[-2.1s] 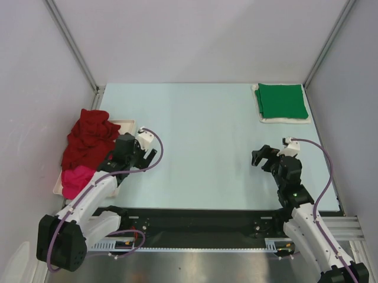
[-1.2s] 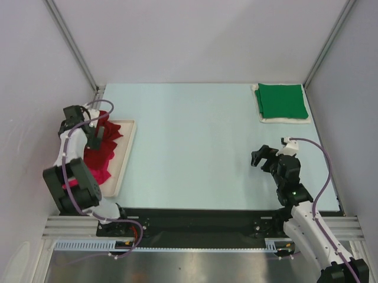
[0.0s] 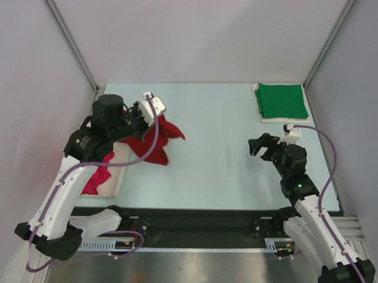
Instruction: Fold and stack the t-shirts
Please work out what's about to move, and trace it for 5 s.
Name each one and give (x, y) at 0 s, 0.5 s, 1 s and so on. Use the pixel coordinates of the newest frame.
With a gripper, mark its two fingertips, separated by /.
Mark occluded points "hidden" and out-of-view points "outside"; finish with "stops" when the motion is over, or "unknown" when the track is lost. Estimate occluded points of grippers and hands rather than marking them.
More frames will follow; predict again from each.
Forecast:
dark red t-shirt: (151, 138) (174, 163) (185, 170) (187, 173) (188, 168) (194, 127) (202, 148) (212, 144) (202, 135) stops
robot's left gripper: (157, 120)/(157, 120) (191, 149)/(192, 152) (167, 141)/(175, 159) (155, 147)/(166, 162) (165, 150)/(165, 150) (137, 112)/(137, 112) (141, 130)/(141, 130) (170, 133)/(170, 133) (160, 109)/(170, 114) (150, 137)/(160, 144) (153, 136)/(162, 143)
robot's right gripper: (250, 140)/(268, 143) (246, 142)/(263, 144) (229, 155)/(245, 157) (224, 170)/(235, 171) (229, 160)/(229, 160) (269, 113)/(269, 113) (283, 119)/(283, 119) (256, 73)/(256, 73) (236, 66)/(248, 70) (226, 132)/(240, 134) (216, 153)/(228, 155)

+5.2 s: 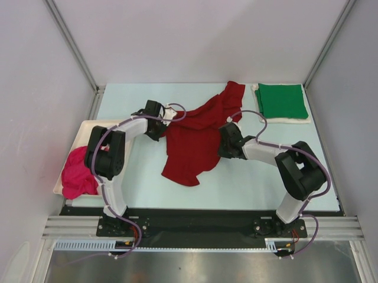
dark red t-shirt: (202, 135) (207, 137) (212, 139) (215, 140) (215, 140) (213, 134) (216, 157) (205, 123) (218, 85) (212, 115) (206, 136)
robot's left gripper: (158, 139)/(158, 139) (149, 139)/(149, 139) (143, 149)/(143, 149) (144, 152)/(144, 152) (143, 151)/(143, 151) (128, 134)/(128, 134) (89, 123)/(89, 123) (119, 79)/(119, 79) (117, 67)/(117, 67) (132, 143)/(132, 143) (132, 178)/(132, 178)
robot's right gripper: (219, 154)/(221, 154) (252, 138)/(252, 138) (250, 120)/(250, 120) (248, 144)/(261, 148) (252, 158)/(252, 158) (290, 119)/(290, 119) (348, 119)/(348, 119) (288, 41)/(288, 41) (314, 25)/(314, 25) (282, 140)/(282, 140) (272, 162)/(272, 162)

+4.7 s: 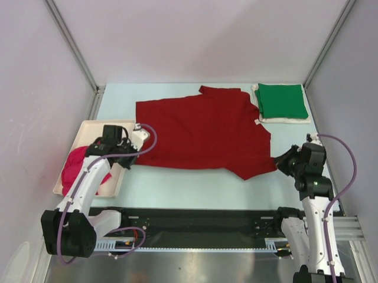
dark red t-shirt: (207, 131) (206, 139) (203, 140) (203, 140) (204, 138) (205, 131) (204, 129) (204, 128) (204, 128) (206, 130) (212, 141)
robot's left gripper: (134, 162)/(134, 162) (129, 176)/(133, 181) (150, 173)/(152, 185) (142, 188)/(142, 198) (142, 177)/(142, 177) (135, 156)/(135, 156) (139, 145)/(139, 145) (137, 135)/(143, 143) (140, 161)/(145, 173) (144, 164)/(144, 164) (143, 160)/(143, 160)
robot's right gripper: (275, 159)/(275, 159) (270, 162)/(270, 162) (268, 157)/(268, 157) (269, 157)/(269, 157) (277, 159)/(277, 159) (270, 139)/(270, 139) (257, 115)/(257, 115) (256, 108)/(264, 109) (262, 146)/(272, 150) (269, 146)/(269, 146) (280, 162)/(280, 162)

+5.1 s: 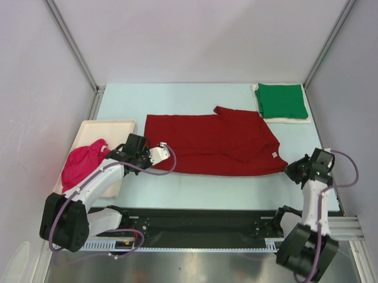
dark red t-shirt: (214, 144) (213, 153) (211, 156) (210, 158) (209, 159) (209, 158) (209, 158) (210, 168) (210, 172) stops
robot's left gripper: (142, 165)/(142, 165) (138, 178)/(138, 178) (137, 148)/(142, 162) (143, 115)/(152, 123) (141, 120)/(151, 127) (151, 129)/(151, 129) (146, 125)/(146, 125) (142, 151)/(142, 151) (141, 154)/(142, 155) (141, 155)/(141, 155) (139, 163)/(139, 163)
robot's right gripper: (284, 168)/(284, 168) (285, 181)/(285, 181) (288, 153)/(295, 163) (265, 116)/(269, 118) (245, 119)/(253, 119) (249, 122)/(251, 122) (256, 122)/(256, 122) (259, 161)/(260, 161) (263, 159)/(268, 161) (263, 163)/(263, 163) (271, 158)/(271, 159)

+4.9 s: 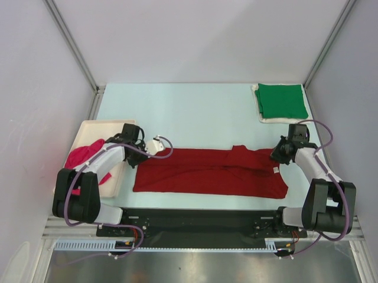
robot's left gripper: (139, 162)/(139, 162) (139, 160)/(141, 169) (186, 134)/(189, 144) (218, 166)/(218, 169) (213, 177)/(213, 177) (222, 168)/(222, 173) (213, 167)/(213, 167) (209, 173)/(209, 173) (213, 167)/(212, 176) (215, 160)/(216, 168) (211, 161)/(212, 169)
robot's right gripper: (271, 158)/(271, 158) (269, 160)/(274, 163) (264, 169)/(268, 171) (266, 170)/(266, 170) (270, 169)/(270, 169) (263, 159)/(272, 165) (251, 161)/(251, 161) (250, 169)/(250, 169) (260, 161)/(264, 163) (256, 166)/(260, 167) (258, 163)/(262, 165)

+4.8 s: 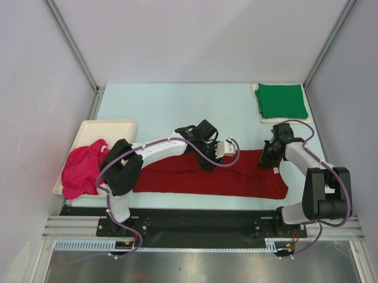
robot's left gripper: (212, 161)/(213, 170) (211, 160)/(211, 168) (209, 160)/(210, 168) (223, 144)/(227, 152) (230, 156)/(235, 164) (235, 161)/(238, 168) (236, 168)/(236, 169) (236, 169)/(236, 169) (237, 169)/(237, 169) (229, 157)/(233, 166) (161, 136)/(172, 145)
robot's right gripper: (258, 165)/(259, 166) (256, 169)/(261, 171) (262, 170)/(262, 170) (269, 167)/(269, 167) (265, 179)/(265, 179) (265, 171)/(268, 173) (258, 163)/(262, 165) (261, 161)/(261, 161) (272, 160)/(272, 160) (277, 155)/(282, 159) (277, 151)/(281, 155)

